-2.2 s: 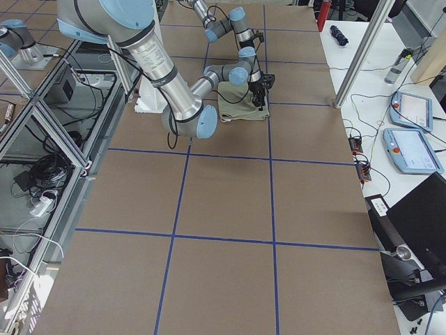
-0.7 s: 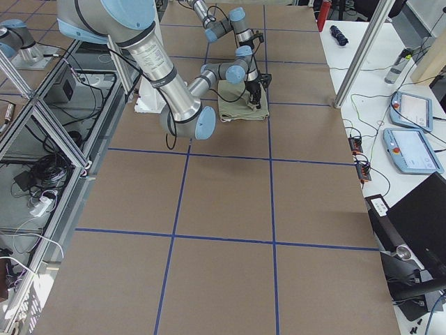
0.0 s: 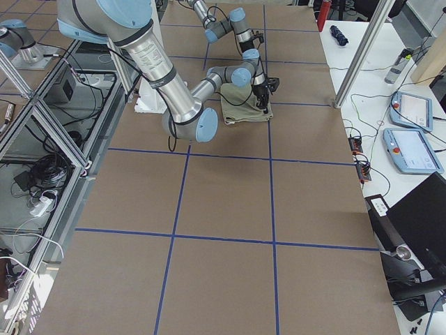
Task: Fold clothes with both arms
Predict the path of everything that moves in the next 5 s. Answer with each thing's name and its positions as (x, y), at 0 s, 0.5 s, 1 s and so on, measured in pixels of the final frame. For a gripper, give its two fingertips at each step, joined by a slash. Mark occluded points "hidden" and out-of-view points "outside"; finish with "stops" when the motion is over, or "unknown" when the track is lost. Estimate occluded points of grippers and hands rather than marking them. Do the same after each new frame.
robot's left gripper: (254, 69)/(255, 74) (253, 71)/(255, 76) (253, 79)/(257, 83) (256, 83)/(256, 84) (260, 79)/(260, 79) (263, 72)/(263, 74) (266, 34)/(262, 42) outside/(259, 5) outside outside outside
robot's right gripper: (267, 114)/(267, 114) (272, 106)/(270, 112) (274, 98)/(272, 109) (274, 98)/(272, 109) (274, 100)/(272, 111) (276, 106)/(276, 117) (279, 122)/(284, 134) (266, 167)/(273, 186) (235, 201)/(237, 224) (225, 209)/(225, 233) (225, 209)/(225, 233)

